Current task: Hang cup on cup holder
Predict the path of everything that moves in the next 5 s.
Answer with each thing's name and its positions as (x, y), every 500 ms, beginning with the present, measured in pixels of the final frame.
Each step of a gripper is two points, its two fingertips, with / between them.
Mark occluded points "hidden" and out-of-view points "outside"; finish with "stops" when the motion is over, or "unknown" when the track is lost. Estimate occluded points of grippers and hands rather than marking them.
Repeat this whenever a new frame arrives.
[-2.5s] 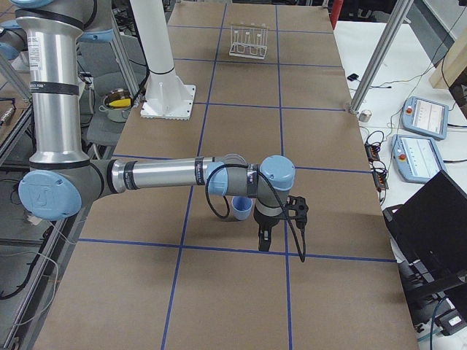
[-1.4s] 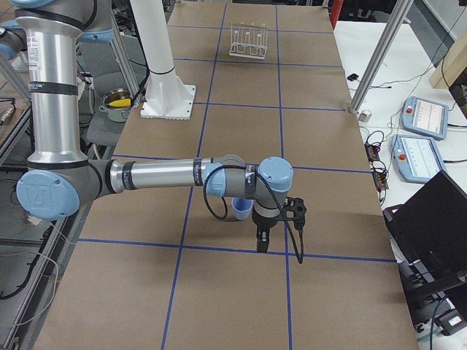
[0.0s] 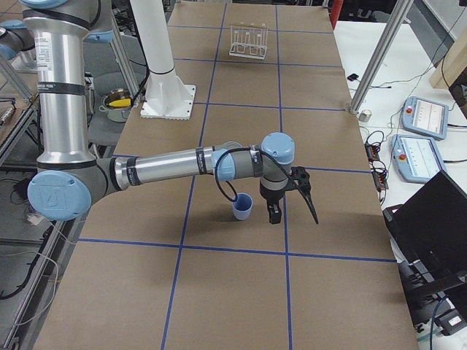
light blue cup: (242, 207) (242, 207) (242, 207) (242, 207) (242, 207) (245, 194) (250, 179) (275, 138) (278, 101) (266, 73) (253, 54)
robot's left gripper: outside outside outside outside outside outside outside outside (291, 0)/(289, 4) (284, 13)/(284, 9) (276, 17)/(278, 4)
robot's right gripper: (265, 198)/(271, 221) (253, 198)/(261, 219) (248, 198)/(256, 219) (243, 201)/(251, 221) (242, 205)/(248, 220) (245, 210)/(246, 211) (254, 189)/(254, 189) (278, 144)/(278, 145) (281, 108)/(281, 109) (265, 82)/(265, 83) (249, 65)/(249, 66)

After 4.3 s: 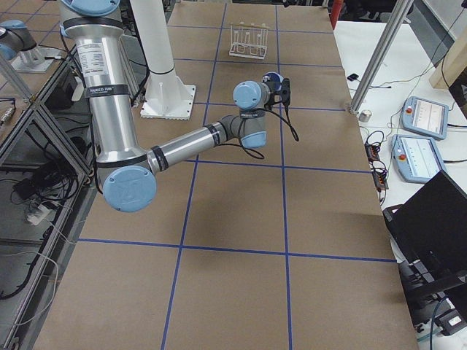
light blue cup: (272, 82) (259, 63) (247, 44) (237, 30) (235, 28) (234, 27) (233, 26) (233, 26) (232, 26) (232, 27) (239, 27)
robot's left gripper: (289, 8)/(288, 8) (279, 16)/(280, 7) (270, 19)/(273, 4) (257, 23)/(262, 4) (245, 29)/(251, 9) (238, 32)/(244, 13) (234, 35)/(240, 15) (233, 35)/(239, 16) (233, 31)/(237, 16) stops
robot's right gripper: (274, 93)/(274, 94) (256, 73)/(256, 74) (243, 54)/(243, 55) (237, 40)/(237, 41) (235, 37)/(235, 38) (235, 38)/(235, 39) (234, 39)/(234, 40) (234, 39)/(234, 40) (232, 37)/(233, 42) (231, 32)/(232, 50) (237, 39)/(239, 59)

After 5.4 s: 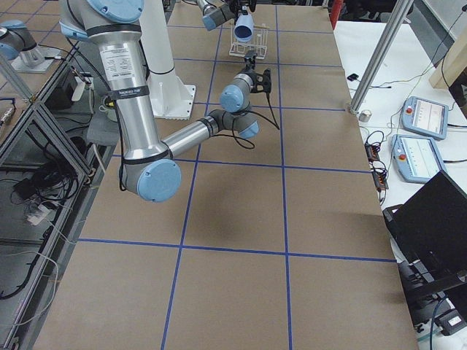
light blue cup: (244, 28) (254, 25) (264, 21) (274, 18) (269, 20) (264, 21) (261, 23) (262, 26) (262, 29) (262, 31) (261, 37)
robot's left gripper: (245, 30)/(247, 15) (261, 37)/(260, 28) (270, 26)/(269, 24) (276, 11)/(274, 15) (274, 7)/(271, 13) (266, 12)/(264, 19) (265, 16)/(263, 23) (267, 20)/(265, 27) (267, 22)/(265, 29) (267, 24)/(265, 30) (268, 28)/(266, 36)
robot's right gripper: (256, 54)/(257, 75) (289, 86)/(292, 108) (307, 120)/(313, 142) (304, 158)/(313, 178) (287, 177)/(296, 197) (280, 182)/(288, 203) stops

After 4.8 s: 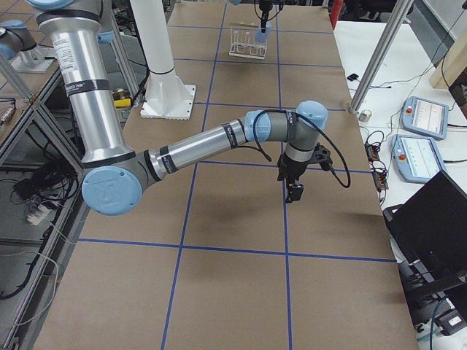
light blue cup: (262, 33) (259, 43) stops
robot's left gripper: (267, 27)/(265, 34) (269, 27)/(266, 35) (272, 17)/(270, 23) outside/(272, 6) outside outside stops
robot's right gripper: (281, 181)/(288, 201) (281, 179)/(289, 200) (281, 178)/(289, 199) (280, 179)/(288, 200) (276, 188)/(281, 210) (267, 200)/(269, 224) (260, 208)/(261, 233) (249, 217)/(249, 243) (252, 228)/(253, 254) (257, 228)/(259, 254) (258, 225)/(260, 251)

